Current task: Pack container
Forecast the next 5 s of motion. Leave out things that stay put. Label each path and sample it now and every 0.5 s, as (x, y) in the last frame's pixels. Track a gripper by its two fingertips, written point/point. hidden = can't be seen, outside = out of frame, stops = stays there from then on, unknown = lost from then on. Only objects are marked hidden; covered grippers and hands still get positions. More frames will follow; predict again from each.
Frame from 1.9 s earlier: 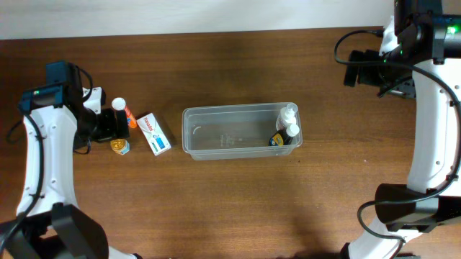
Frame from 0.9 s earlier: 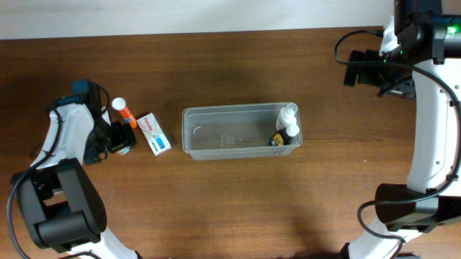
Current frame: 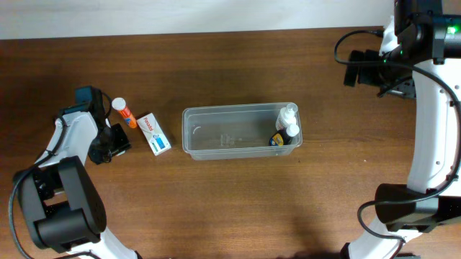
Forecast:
small jar with gold lid: (119, 147) (117, 147) (117, 147) (118, 148) hidden hidden hidden hidden hidden hidden (201, 132)
robot's left gripper: (110, 159)/(126, 151) (109, 156)/(126, 147) (108, 151)/(125, 144) (110, 149)/(123, 144) (112, 159)/(125, 154) (103, 148)/(116, 142) (119, 134)/(135, 131) (168, 117)/(184, 118) (194, 119)/(208, 121) (193, 126)/(207, 128) (195, 130)/(208, 132)

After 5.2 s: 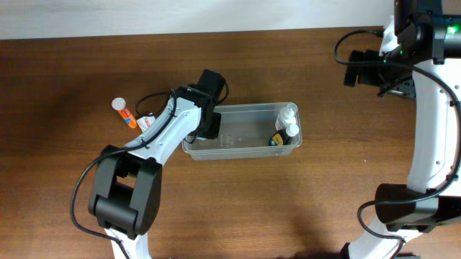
dark bottle with white cap: (284, 136) (283, 136) (276, 138) stops
robot's left gripper: (196, 130)/(209, 132) (196, 130)/(209, 132) (193, 130)/(212, 133) (193, 122)/(212, 126) (187, 101)/(210, 104) (125, 99)/(151, 95) (100, 96)/(127, 90) (108, 101)/(135, 97) (113, 104)/(135, 101) (116, 108)/(138, 106) (124, 110)/(132, 110)

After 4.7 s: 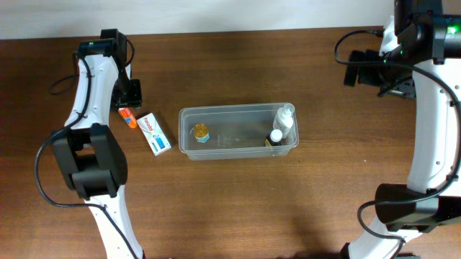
small jar with gold lid: (201, 132) (201, 132) (201, 132) (201, 132) (201, 132) (201, 132) (200, 132) (194, 129) stops
orange tube with white cap: (125, 113) (123, 106) (121, 99) (175, 88) (198, 110) (216, 126) (216, 125) (206, 123) (202, 121) stops
robot's left gripper: (120, 111)/(137, 109) (124, 111)/(132, 110) (120, 96)/(129, 96) (172, 83)/(181, 83) (213, 93)/(222, 97) (219, 122)/(227, 125) (217, 126)/(224, 129) (203, 125)/(211, 127) (203, 118)/(211, 120) (203, 117)/(211, 120) (199, 115)/(216, 122)

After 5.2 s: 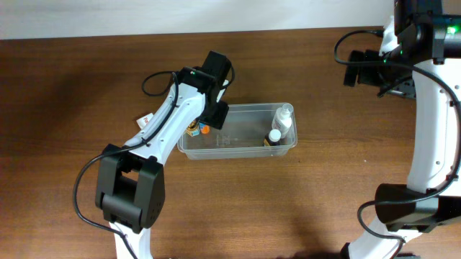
white Panadol box: (154, 134) (154, 134) (154, 134) (154, 134) (154, 134) (153, 134) (150, 135) (148, 134) (146, 122) (166, 100) (218, 112)
robot's left gripper: (197, 114)/(218, 122) (194, 106)/(222, 116) (167, 84)/(205, 91) (121, 102)/(157, 90) (136, 137)/(166, 121) (142, 146)/(170, 131) (142, 150)/(165, 139) (147, 149)/(159, 144) (138, 136)/(151, 132) (156, 108)/(170, 109) (213, 117)/(223, 128)

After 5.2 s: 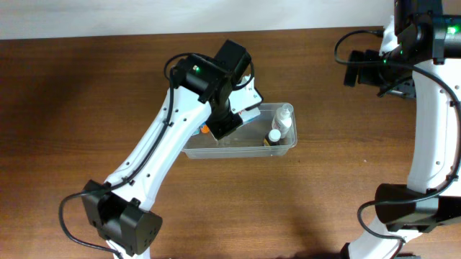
white Panadol box: (239, 117) (241, 124) (240, 128) (239, 129) (239, 129) (236, 134) (234, 138) stops
robot's left gripper: (220, 119)/(229, 132) (225, 119)/(230, 134) (227, 119)/(230, 135) (226, 121)/(229, 137) (226, 123)/(230, 139) (227, 126)/(230, 142) (226, 123)/(230, 143) (232, 117)/(236, 138) (217, 73)/(237, 101) (123, 108)/(166, 120) (74, 209)/(121, 202)

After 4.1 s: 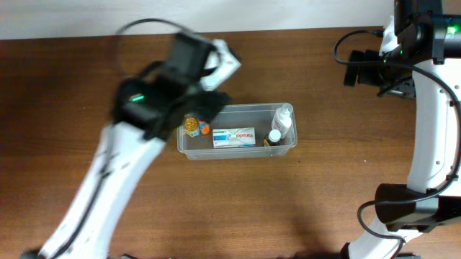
robot's left gripper: (196, 70)/(223, 97) (104, 125)/(151, 132) (78, 215)/(125, 207) (93, 219)/(140, 214) (99, 179)/(142, 169) (104, 161)/(143, 155) (108, 167)/(144, 159) (109, 169)/(147, 163) stops
robot's right gripper: (346, 81)/(387, 89) (346, 81)/(387, 89) (346, 81)/(387, 89) (346, 81)/(387, 89) (346, 81)/(387, 89) (346, 81)/(387, 89) (346, 81)/(387, 89) (346, 81)/(387, 89) (346, 81)/(387, 89) (342, 81)/(385, 88) (343, 96)/(393, 93)

